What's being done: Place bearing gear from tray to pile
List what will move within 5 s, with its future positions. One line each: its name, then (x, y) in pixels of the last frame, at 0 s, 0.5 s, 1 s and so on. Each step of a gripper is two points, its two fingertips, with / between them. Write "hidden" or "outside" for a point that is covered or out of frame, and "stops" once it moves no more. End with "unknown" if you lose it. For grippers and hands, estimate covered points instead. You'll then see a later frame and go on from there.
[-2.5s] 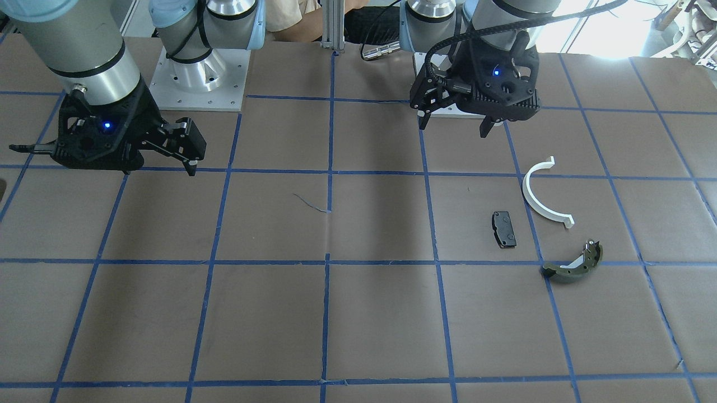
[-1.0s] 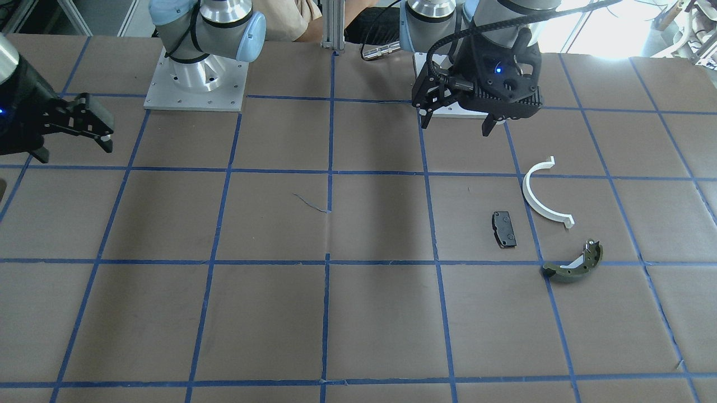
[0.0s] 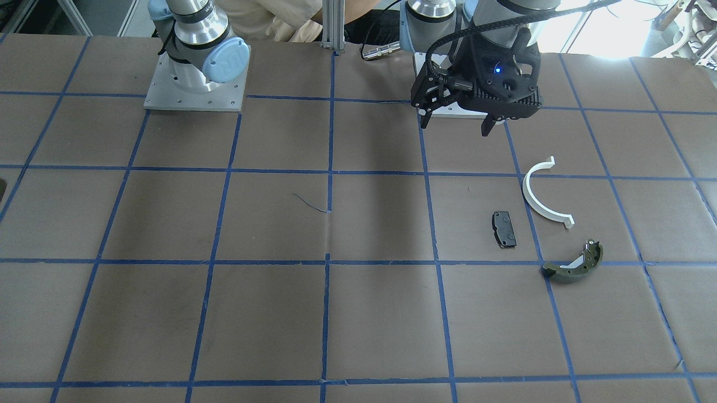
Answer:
robot's right gripper: outside outside outside outside outside outside outside outside outside (36, 228)/(29, 229) (171, 231)/(164, 231)

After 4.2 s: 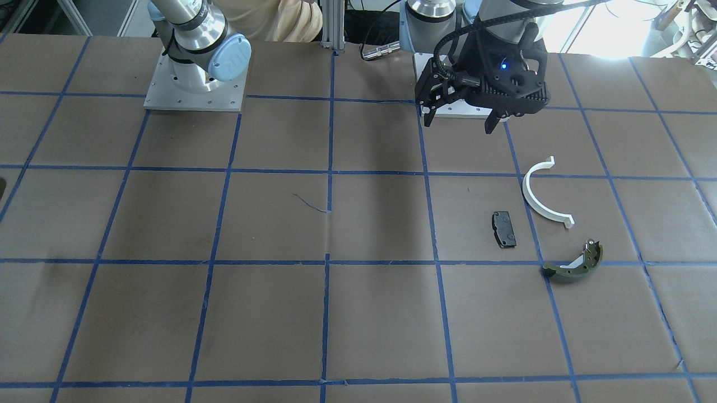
robot's left gripper: (483, 130)/(428, 124) (482, 132)/(427, 125) (483, 132)/(428, 126) (484, 133)/(429, 126) (486, 133)/(431, 127) (486, 139)/(431, 132) (454, 195)/(404, 188) (390, 229)/(351, 224) (374, 232)/(334, 229) (366, 228)/(328, 225) (366, 231)/(329, 228)
robot's right gripper: outside (94, 232)/(87, 232) (233, 224)/(227, 223) (321, 219)/(315, 218) (343, 219)/(335, 218) (344, 221)/(308, 216) (247, 214)/(202, 214) (135, 207)/(86, 215) (72, 200)/(21, 217) (2, 187)/outside outside

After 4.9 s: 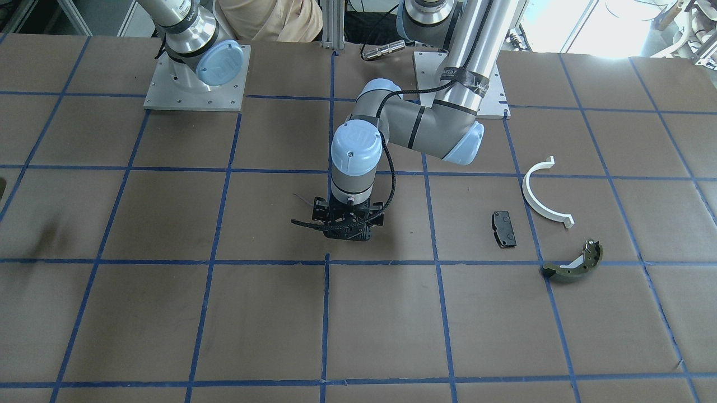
robot's left gripper: (366, 230)/(328, 227) (362, 233)/(335, 231) (354, 234)/(343, 233) (376, 242)/(366, 241) (453, 243)/(443, 242) (528, 243)/(518, 241) (537, 248)/(527, 246) (543, 252)/(514, 246) (549, 238)/(507, 228) (555, 175)/(507, 168) (510, 145)/(458, 139)

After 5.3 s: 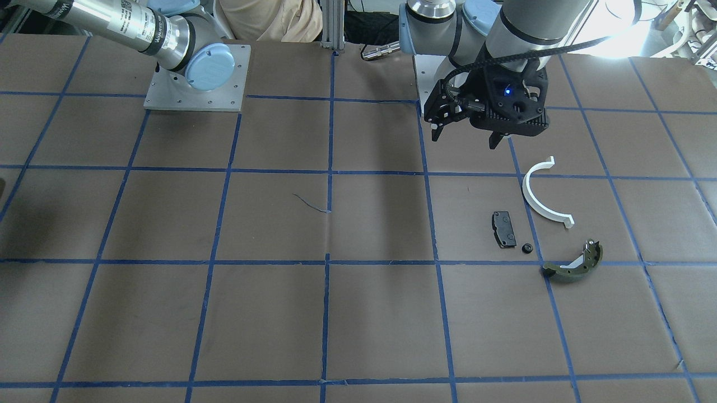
robot's right gripper: outside outside outside outside (46, 222)/(35, 228) (113, 218)/(102, 223) (180, 213)/(169, 216) (257, 204)/(247, 205) (310, 212)/(300, 213) (334, 216)/(325, 217) (343, 214)/(334, 215)

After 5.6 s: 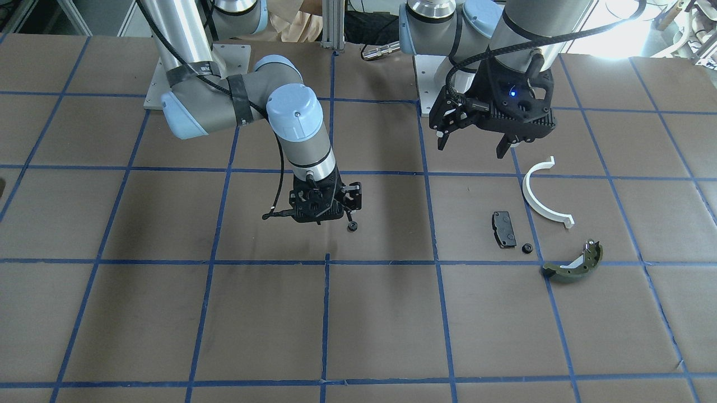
robot's left gripper: (495, 155)/(442, 147) (493, 160)/(439, 153) (457, 180)/(408, 178) (401, 211)/(356, 210) (381, 223)/(341, 222) (379, 227)/(342, 225) (373, 227)/(341, 225) (365, 228)/(346, 227) (360, 232)/(350, 231) (424, 243)/(414, 241) (514, 234)/(504, 233)
robot's right gripper: (343, 219)/(311, 224) (269, 206)/(226, 219) (196, 188)/(144, 198) (178, 182)/(122, 183) (179, 184)/(124, 181) (178, 184)/(123, 182) (179, 183)/(124, 181) (175, 183)/(120, 180) (181, 182)/(127, 179) (187, 174)/(132, 174) (202, 138)/(144, 140)

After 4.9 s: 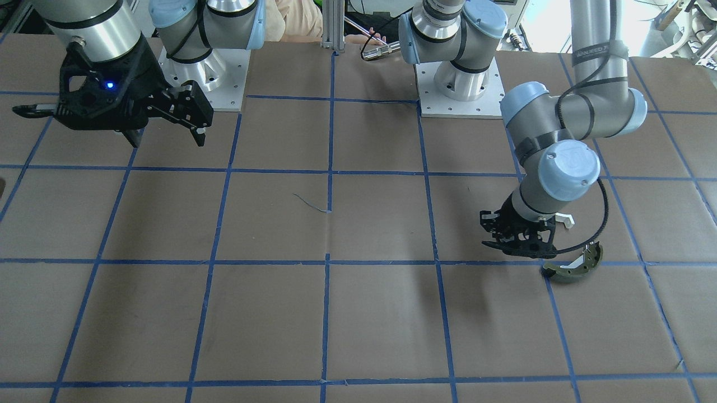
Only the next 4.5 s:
robot's left gripper: (501, 235)/(491, 234) (541, 228)/(532, 228) (528, 227)/(519, 227) (525, 228)/(516, 227) (529, 228)/(520, 228) (546, 229)/(515, 228) (550, 213)/(507, 210) (504, 144)/(450, 144) (479, 143)/(424, 140) (497, 153)/(442, 150)
robot's right gripper: (197, 144)/(139, 145) (190, 129)/(129, 127) (184, 121)/(123, 119) (183, 118)/(121, 115) (183, 119)/(121, 116) (183, 120)/(120, 117) (183, 119)/(121, 116) (183, 120)/(121, 117) (184, 119)/(122, 117) (196, 119)/(135, 119)

